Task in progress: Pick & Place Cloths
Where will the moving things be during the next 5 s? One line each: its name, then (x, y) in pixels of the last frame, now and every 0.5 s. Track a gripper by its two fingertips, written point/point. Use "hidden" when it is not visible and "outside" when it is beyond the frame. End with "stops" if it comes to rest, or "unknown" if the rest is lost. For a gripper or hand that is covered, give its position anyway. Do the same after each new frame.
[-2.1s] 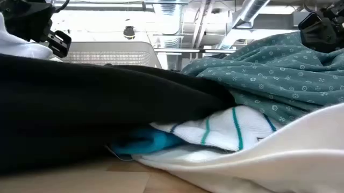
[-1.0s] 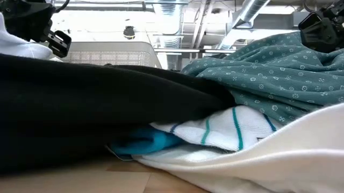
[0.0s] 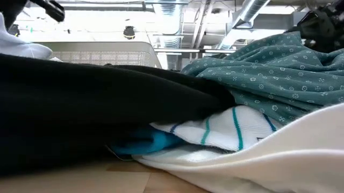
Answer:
green patterned garment: (279, 78) (279, 78) (279, 78) (279, 78) (279, 78) (279, 75) (277, 70) (276, 65) (262, 55) (243, 55) (227, 58)
robot's right gripper: (281, 34)/(271, 46) outside outside outside (273, 4)/(269, 18) (289, 47)/(282, 60) (284, 84)/(274, 91) (261, 54)/(261, 55) outside outside outside

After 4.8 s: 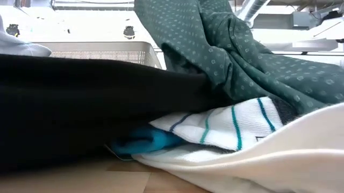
green patterned garment: (231, 58) (221, 58) (218, 56) (116, 23) (110, 24) (106, 32) hidden hidden hidden hidden hidden
robot's left gripper: outside outside outside outside outside (123, 24)/(123, 24) (117, 47)/(119, 45) (119, 39)/(122, 30) outside outside (24, 65)/outside

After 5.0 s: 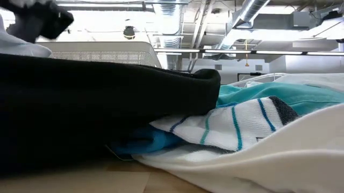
robot's left gripper: (24, 65)/outside (0, 79)/outside outside outside outside outside outside outside outside outside (120, 32)/(109, 18)
robot's right gripper: outside outside outside outside outside outside outside (196, 46)/(196, 46) (199, 99)/(200, 98) (198, 77)/(207, 79) (204, 18)/(212, 31)

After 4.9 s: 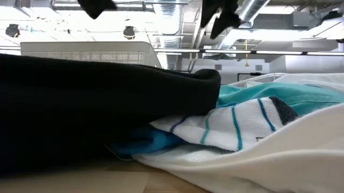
turquoise drawstring shorts: (279, 103) (279, 103) (279, 104) (277, 101) (264, 72) (205, 53) (244, 56) (257, 66) (253, 78) (253, 85) (256, 93)
thin white cloth: (312, 84) (312, 84) (310, 86) (302, 81) (296, 28) (258, 13) (281, 23) (287, 38) (285, 55) (289, 70) (298, 87)
robot's left gripper: (119, 16)/outside (127, 48)/(117, 36) (128, 22)/(121, 5) (130, 14)/outside outside outside outside outside outside outside (164, 4)/outside
robot's right gripper: (202, 27)/(211, 38) (232, 19)/(238, 33) (282, 80)/(288, 90) (291, 118)/(294, 119) (248, 19)/(248, 20) outside outside (251, 22)/(251, 22) (255, 52)/(255, 52) (255, 68)/(255, 68) (260, 91)/(260, 91)

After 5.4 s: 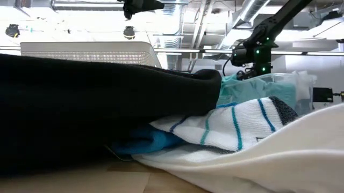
turquoise drawstring shorts: (256, 96) (255, 97) (255, 97) (255, 97) (255, 97) (254, 93) (253, 86) (259, 96) (260, 99) (261, 102) (260, 102)
thin white cloth: (301, 88) (300, 90) (300, 90) (300, 90) (300, 90) (299, 91) (297, 92) (297, 92) (296, 94) (293, 95) (289, 93)
clear plastic bin: (272, 98) (272, 98) (272, 98) (272, 98) (272, 98) (271, 98) (268, 98) (268, 98) (268, 98) (267, 97) (264, 96)
robot's left gripper: (163, 5)/outside (164, 5)/outside (163, 9)/outside (163, 9)/outside (163, 10)/outside (163, 10)/outside (163, 10)/outside (163, 10)/outside (163, 11)/outside (162, 15)/(165, 5) (161, 16)/(164, 6)
robot's right gripper: (261, 107)/(261, 107) (262, 106)/(262, 105) (254, 76)/(257, 74) (212, 61)/(220, 62) (219, 86)/(225, 86) (225, 85)/(226, 85) (236, 57)/(236, 57) (251, 88)/(251, 88) (257, 96)/(257, 96) (258, 106)/(258, 106) (255, 113)/(255, 113)

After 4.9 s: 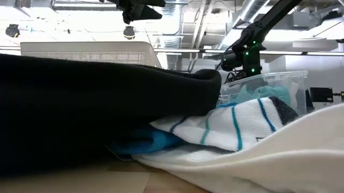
gray and pink sock: hidden hidden hidden hidden hidden hidden hidden (270, 80) (198, 51) hidden hidden
robot's left gripper: (161, 16)/(164, 6) (161, 16)/(164, 6) (161, 16)/(164, 6) outside outside outside outside outside outside outside outside
robot's right gripper: (255, 112)/(255, 112) (258, 100)/(257, 100) (268, 79)/(267, 78) (300, 51)/(297, 61) outside outside outside (255, 52)/(255, 52) (202, 39)/(202, 39) (197, 90)/(197, 90) (195, 91)/(200, 92)

